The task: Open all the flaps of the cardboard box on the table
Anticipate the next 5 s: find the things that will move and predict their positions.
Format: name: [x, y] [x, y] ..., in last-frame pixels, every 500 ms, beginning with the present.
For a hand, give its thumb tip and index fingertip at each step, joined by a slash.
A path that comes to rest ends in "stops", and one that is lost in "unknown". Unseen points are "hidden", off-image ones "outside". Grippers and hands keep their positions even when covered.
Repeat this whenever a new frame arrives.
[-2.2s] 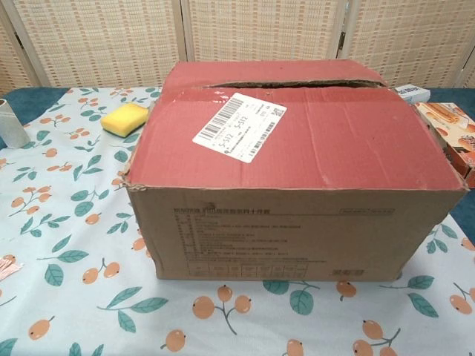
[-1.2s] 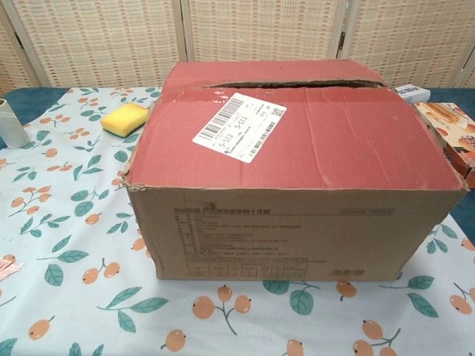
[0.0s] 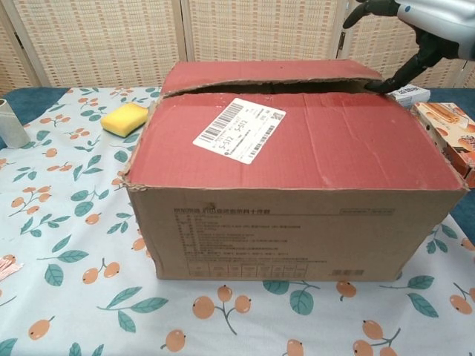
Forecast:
cardboard box with red flaps: [286, 169] [286, 161] [286, 151] [286, 158] [286, 169] stops
right robot hand: [366, 87]/[344, 27] [351, 34]/[344, 0] [344, 0]/[341, 0] outside outside [400, 5]/[384, 0] [414, 13]/[376, 2] [409, 31]/[355, 19] [401, 49]/[344, 37] [409, 61]/[346, 46] [419, 34]/[361, 21]

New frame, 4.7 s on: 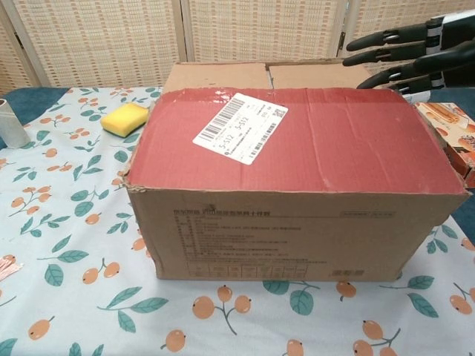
cardboard box with red flaps: [287, 171] [289, 165] [287, 153] [288, 194] [289, 205] [289, 205] [289, 205] [289, 205] [289, 205] [290, 205] [292, 202]
right robot hand: [414, 65]/[347, 48] [422, 13]/[370, 3] outside outside [457, 22]/[471, 0] [347, 63]/[364, 48] [263, 95]/[287, 80] [239, 114]/[269, 94] [243, 125]/[272, 106] [263, 116]/[289, 97] [305, 70]/[330, 55]

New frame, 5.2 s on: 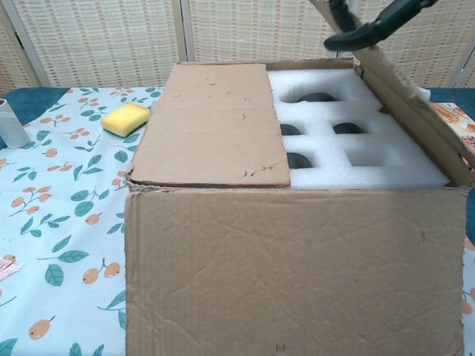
cardboard box with red flaps: [293, 200] [297, 200] [292, 206] [292, 206] [292, 206] [292, 206] [292, 206] [292, 206] [288, 205] [282, 201] [282, 198]
right robot hand: [326, 44]/[352, 31] [471, 22]/[474, 11] outside outside outside outside outside outside outside outside outside
left robot hand: outside outside outside [0, 15]/[29, 44] [116, 6]/[149, 52] [218, 39]/[239, 86] [261, 62]/[270, 106] [283, 78]/[285, 121] [276, 79]/[278, 118] [267, 61]/[269, 93] [236, 18]/[243, 45]

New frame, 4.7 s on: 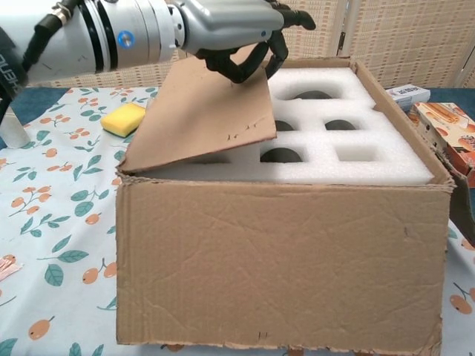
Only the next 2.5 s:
cardboard box with red flaps: [282, 200] [281, 197] [277, 193] [270, 193] [267, 195] [278, 202]
left robot hand: [263, 44]/[266, 77] [218, 0]/[229, 23] [145, 0]/[177, 1] outside outside outside

